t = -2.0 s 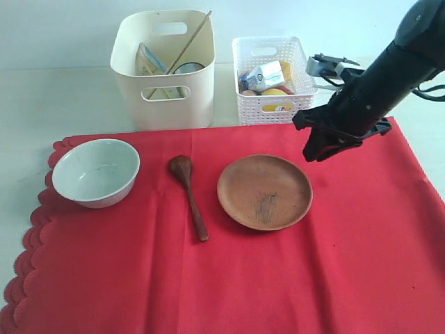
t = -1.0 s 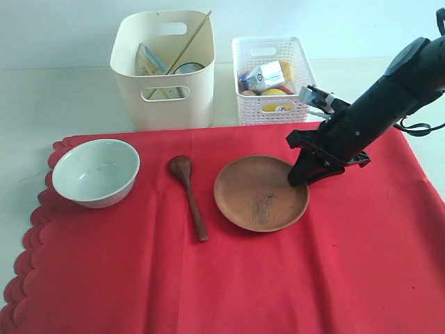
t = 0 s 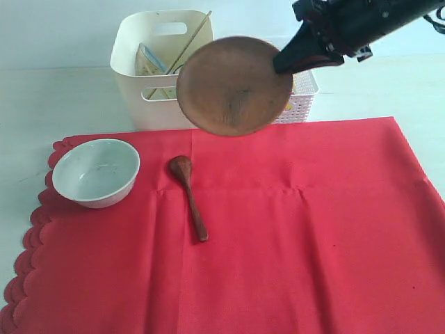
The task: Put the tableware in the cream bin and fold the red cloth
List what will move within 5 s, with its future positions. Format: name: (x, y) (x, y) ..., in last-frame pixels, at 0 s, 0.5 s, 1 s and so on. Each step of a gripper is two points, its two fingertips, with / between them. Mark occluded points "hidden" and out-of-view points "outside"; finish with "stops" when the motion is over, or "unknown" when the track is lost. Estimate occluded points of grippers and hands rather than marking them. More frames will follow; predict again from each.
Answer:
brown wooden plate: (234, 86) (189, 26) (168, 26) (165, 57) (169, 85) (169, 85) (169, 85) (169, 85) (169, 85) hidden hidden
white bowl: (96, 173) (96, 173) (96, 173) (96, 173) (96, 173) (96, 173) (96, 173) (96, 173) (96, 173) (96, 173) (94, 130)
robot's right gripper: (275, 76)/(280, 78) outside/(235, 1) (202, 12)/(207, 15) (200, 34)/(204, 35) (195, 38)/(208, 43) (177, 37)/(192, 41) (140, 84)/(157, 81) (115, 142)/(133, 134) (123, 148)/(139, 140) (128, 165)/(143, 157) (128, 151)/(132, 149)

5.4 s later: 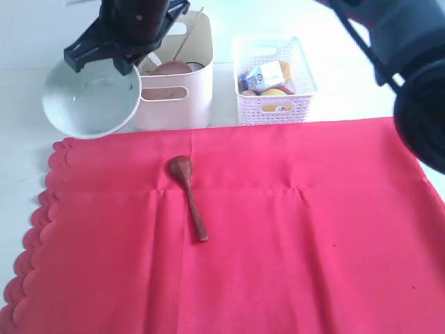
white bowl: (92, 95) (132, 21) (155, 21) (165, 52) (159, 73) (157, 77) stops
dark wooden spoon: (188, 196) (188, 196) (188, 196) (188, 196) (188, 196) (188, 196) (188, 196) (188, 196) (188, 196) (188, 196) (185, 157)
robot's right gripper: (123, 67)/(126, 66) outside outside (188, 27)/(193, 26) (193, 50)/(211, 44) (172, 30)/(195, 23) (159, 79)/(180, 71) (168, 153)/(187, 145) (169, 188)/(188, 179) (181, 195)/(199, 186) (183, 174)/(190, 170)

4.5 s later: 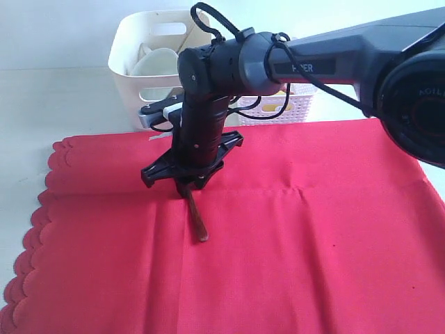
dark wooden spoon: (188, 196) (185, 157) (152, 61) (129, 13) (127, 41) (131, 61) (137, 76) (141, 85) stops
robot's right gripper: (181, 195)/(199, 186) (183, 174)/(190, 170) (137, 42)/(145, 38) outside (125, 46)/(132, 42) (128, 51)/(148, 40) (175, 77)/(190, 68) (218, 93)/(218, 92) (294, 103)/(294, 103) (407, 118)/(407, 117) outside

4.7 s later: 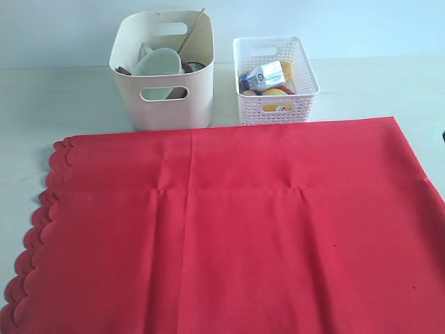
robot's left gripper: outside outside outside outside outside outside outside outside outside (48, 200)/(48, 200) (52, 197)/(53, 197)
robot's right gripper: outside outside outside outside outside outside outside outside outside (357, 168)/(358, 167) (322, 147)/(323, 147)

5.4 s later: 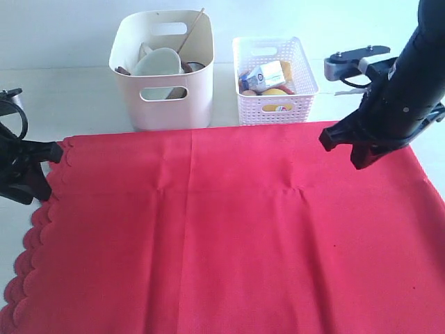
red scalloped cloth: (233, 231) (233, 231) (233, 231) (233, 231) (233, 231) (232, 232) (231, 233) (236, 230) (244, 226) (255, 222) (286, 224)
robot's left gripper: (49, 200)/(67, 197) (44, 202)/(70, 196) (44, 209)/(77, 201) (48, 205)/(80, 199) (53, 207)/(85, 200) (76, 223)/(103, 213) (100, 226)/(102, 225) (87, 195)/(89, 195) (111, 144)/(113, 143) (206, 108)/(208, 106) (272, 130)/(275, 128)
robot's right gripper: (355, 159)/(356, 159) (372, 172)/(373, 172) (368, 189)/(368, 189) (366, 197)/(366, 196) (366, 197)/(366, 197) (365, 196)/(366, 196) (363, 195)/(363, 195) (348, 195)/(349, 195) (315, 202)/(315, 202) (312, 198)/(312, 198) (375, 125)/(376, 125)

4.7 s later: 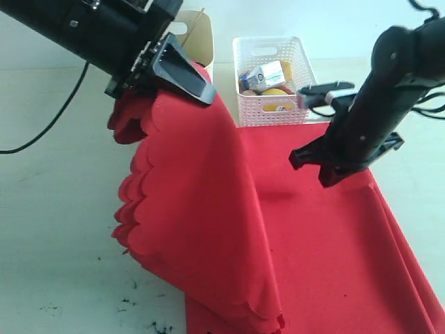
red scalloped cloth: (273, 216) (292, 227) (301, 230) (305, 230) (309, 231) (309, 229) (307, 225) (309, 225) (311, 225) (313, 227) (315, 231)
robot's left gripper: (232, 105)/(234, 103) (294, 131)/(296, 130) (346, 138)/(379, 119) (308, 137)/(330, 130) (251, 169)/(273, 171) (312, 173)/(334, 166) (313, 134)/(327, 127) (276, 164)/(277, 164) (248, 185)/(249, 185) (238, 207)/(238, 207) (246, 246)/(247, 246)
robot's right gripper: (322, 183)/(322, 183) (386, 119)/(386, 119) (377, 114)/(377, 114) (379, 100)/(380, 100) (376, 100)/(377, 100) (376, 100)/(376, 100) (374, 101)/(375, 101) (332, 139)/(332, 139) (341, 206)/(341, 206) (355, 235)/(355, 235) (373, 204)/(374, 204)

